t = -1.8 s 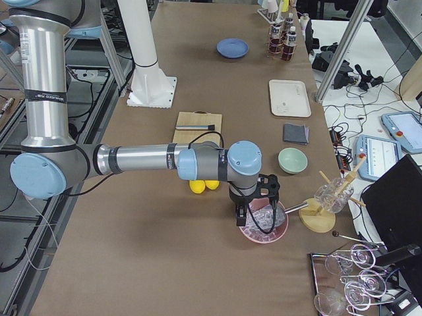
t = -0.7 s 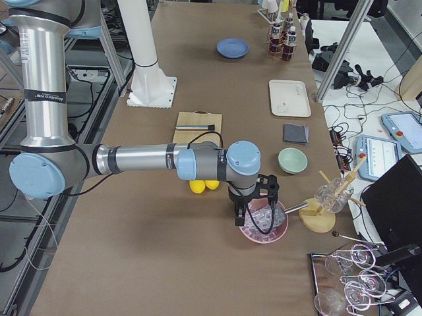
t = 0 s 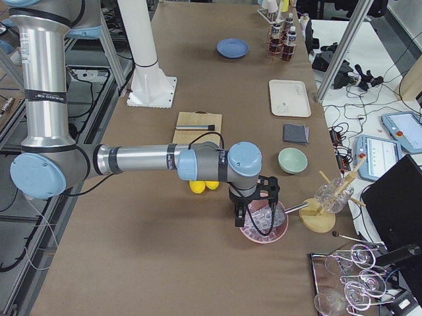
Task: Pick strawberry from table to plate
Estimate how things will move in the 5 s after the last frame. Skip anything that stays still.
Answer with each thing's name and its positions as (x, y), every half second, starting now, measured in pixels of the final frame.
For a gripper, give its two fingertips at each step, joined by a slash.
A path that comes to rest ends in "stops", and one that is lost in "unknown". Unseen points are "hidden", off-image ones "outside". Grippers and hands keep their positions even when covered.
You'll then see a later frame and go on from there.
robot's left gripper: outside outside outside outside outside outside outside (241, 12)/(239, 15) (238, 27)/(235, 31) (234, 38)/(230, 42) (232, 42)/(231, 44)
robot's right gripper: (241, 198)/(240, 222) (241, 203)/(238, 227) (242, 199)/(240, 223) (246, 195)/(245, 219) (246, 195)/(244, 219) (247, 194)/(246, 218) (247, 191)/(245, 215) (249, 183)/(246, 207) (250, 166)/(246, 187) (251, 156)/(248, 176) (252, 154)/(248, 173)

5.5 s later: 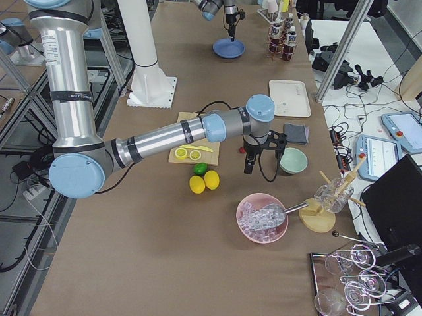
blue plate: (229, 48) (235, 50) (230, 63) (223, 77) (218, 89) stops
red strawberry: (243, 150) (243, 150) hidden hidden hidden hidden hidden (243, 144) (243, 131) (243, 117) (233, 101)
robot's left gripper: (231, 43)/(231, 43) (236, 43)/(236, 44) (235, 56)/(235, 56) (223, 73)/(223, 74) (219, 79)/(219, 79) (219, 79)/(219, 79) (219, 78)/(219, 79) (220, 77)/(220, 77) (224, 68)/(223, 72) (235, 58)/(231, 63) (246, 43)/(241, 50)
robot's right gripper: (252, 153)/(248, 172) (251, 152)/(248, 170) (250, 151)/(247, 169) (249, 145)/(245, 160) (247, 141)/(244, 155) (244, 142)/(241, 155) (242, 145)/(239, 156) (241, 149)/(240, 153) (244, 142)/(242, 146) (245, 120)/(244, 125) (229, 97)/(227, 100)

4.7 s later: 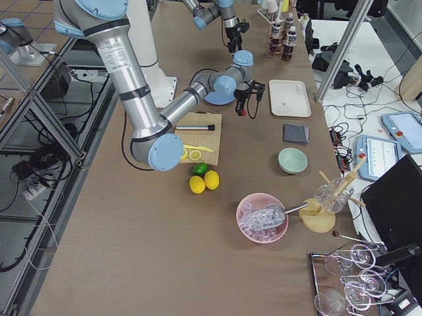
red strawberry: (243, 113) (228, 95) (223, 93) (220, 92) stops
robot's left gripper: (239, 54)/(234, 60) (248, 39)/(243, 46) (246, 30)/(242, 36) (243, 24)/(240, 31) (243, 22)/(240, 28) (243, 20)/(240, 26) (244, 12)/(240, 18) outside outside stops
robot's right gripper: (241, 112)/(240, 116) (222, 91)/(221, 94) (215, 86)/(214, 90) (217, 90)/(216, 93) (216, 92)/(215, 95) (218, 85)/(216, 94) (226, 87)/(224, 98) (237, 128)/(239, 141) (237, 172)/(240, 191) (233, 199)/(235, 222) (231, 203)/(231, 227)

